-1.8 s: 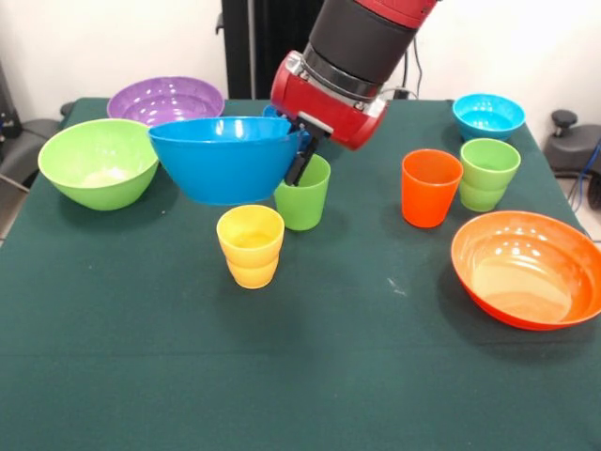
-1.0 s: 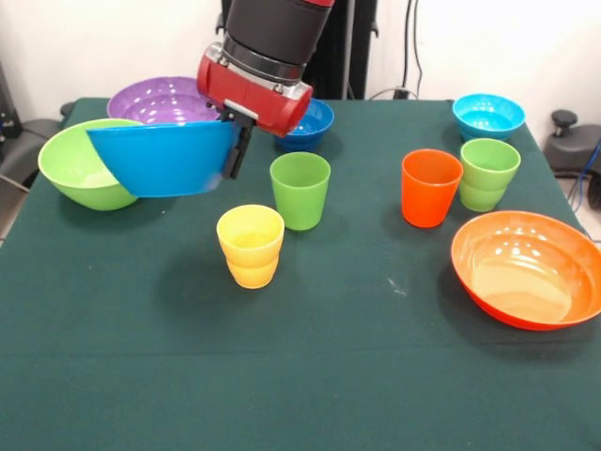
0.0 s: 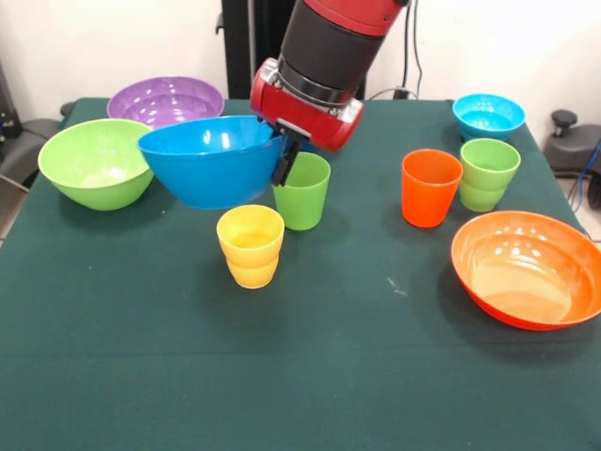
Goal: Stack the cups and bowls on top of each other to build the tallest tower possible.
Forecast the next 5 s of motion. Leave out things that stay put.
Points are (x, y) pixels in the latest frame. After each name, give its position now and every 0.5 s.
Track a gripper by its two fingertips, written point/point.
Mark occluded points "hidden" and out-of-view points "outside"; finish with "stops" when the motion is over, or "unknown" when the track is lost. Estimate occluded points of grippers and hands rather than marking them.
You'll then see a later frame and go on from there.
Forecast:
large blue bowl: (213, 161) (216, 163) (229, 167) (237, 175) (235, 200) (245, 209) (253, 195) (254, 185) (252, 177) (245, 173) (243, 170)
gripper: (272, 183)/(272, 183) (277, 188)/(277, 188) (291, 197)/(291, 197) (298, 208)/(298, 208) (297, 235)/(297, 235) (305, 246)/(305, 246) (309, 232)/(309, 232) (317, 221)/(317, 221) (312, 215)/(312, 215) (305, 211)/(305, 211) (302, 208)/(302, 208)

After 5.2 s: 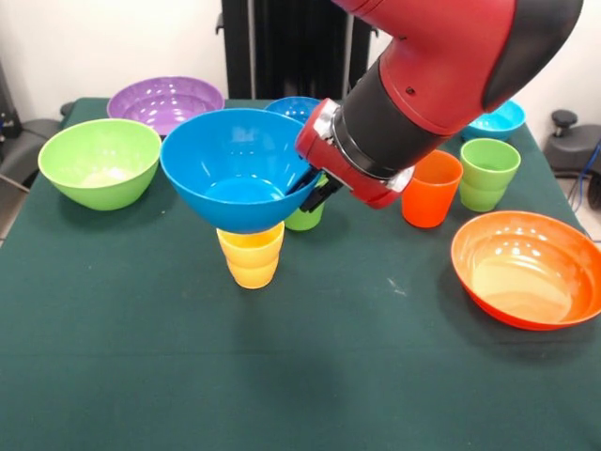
large blue bowl: (241, 169) (236, 175) (238, 184) (244, 199) (246, 206) (247, 206) (247, 206) (247, 206) (246, 209) (246, 227) (252, 260)
gripper: (299, 207)/(299, 207) (293, 213)/(293, 213) (295, 220)/(295, 220) (299, 236)/(299, 236) (302, 242)/(302, 242) (302, 242)/(302, 242) (302, 242)/(302, 242) (301, 242)/(301, 242) (316, 254)/(286, 234) (317, 253)/(286, 233) (320, 237)/(287, 215)

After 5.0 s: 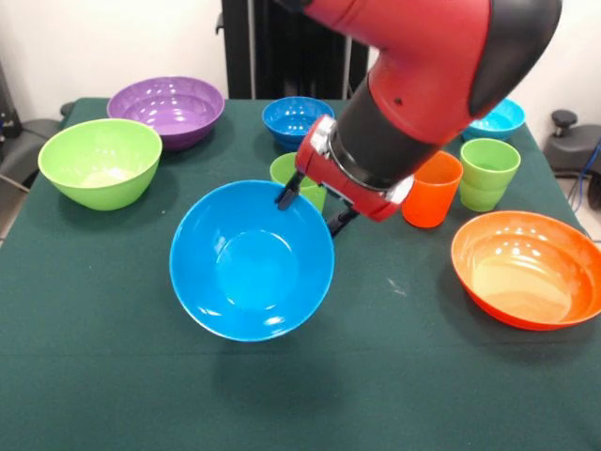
large blue bowl: (252, 260) (264, 275) (240, 274) stops
yellow cup: (251, 244) (247, 231) (224, 190) (207, 193) (192, 196) (176, 201) (168, 204) stops
gripper: (320, 237)/(287, 215) (306, 216)/(304, 215) (299, 216)/(299, 216) (290, 220)/(290, 220) (307, 271)/(307, 271) (381, 310)/(381, 310) (439, 337)/(439, 337) (483, 342)/(483, 342) (515, 335)/(515, 335) (593, 309)/(539, 289) outside/(551, 228)

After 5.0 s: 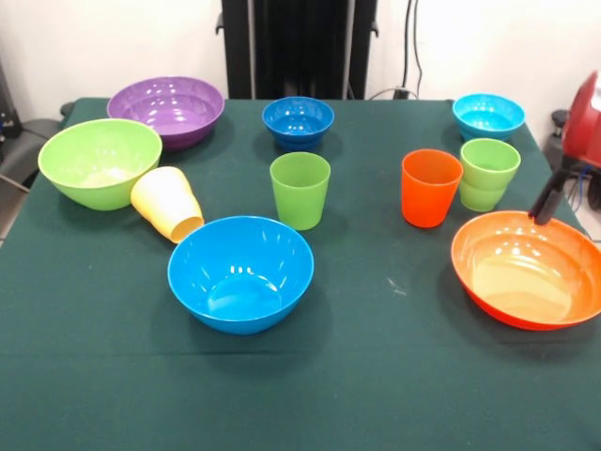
gripper: outside/(552, 233) (587, 242)/(532, 220) (554, 264)/(503, 242) (535, 293)/(486, 271) (540, 318)/(492, 298) (516, 349)/(469, 330) (505, 359)/(458, 339) (541, 337)/(494, 317) (594, 303)/(547, 275) outside/(564, 265) outside/(561, 266)

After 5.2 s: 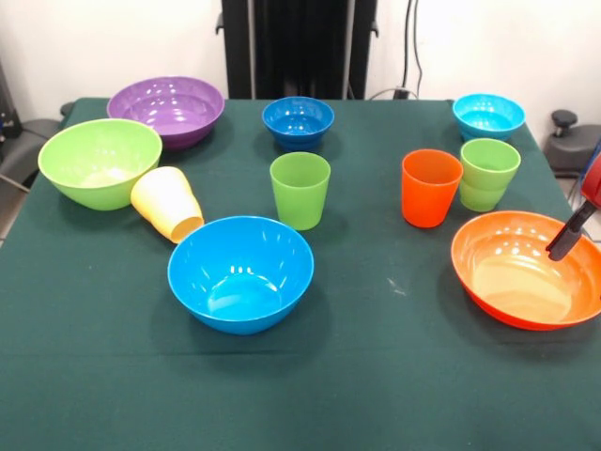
gripper: outside/(561, 266) (598, 299)/(557, 264) (581, 298)/(538, 262) (577, 300)/(535, 264) (562, 314)/(523, 278) (544, 333)/(508, 299) (528, 347)/(494, 314) (522, 354)/(490, 322) (534, 349)/(501, 317) (569, 335)/(533, 303) outside/(567, 281)

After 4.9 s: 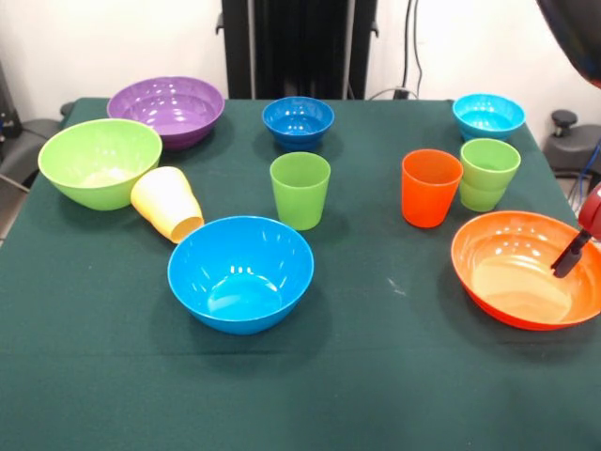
shallow orange bowl: (530, 270) (530, 270) (530, 270) (530, 270) (527, 270) (520, 271) (512, 253) (504, 200) (467, 176) (389, 209) (343, 229)
gripper: outside/(564, 283) (596, 314)/(561, 284) (573, 332)/(540, 302) (563, 343)/(531, 314) (550, 351)/(520, 323) (546, 342)/(536, 334) (553, 316)/(553, 316) (558, 244)/(558, 244) (544, 219)/(544, 219) (445, 262)/(445, 262) (380, 289)/(380, 289)

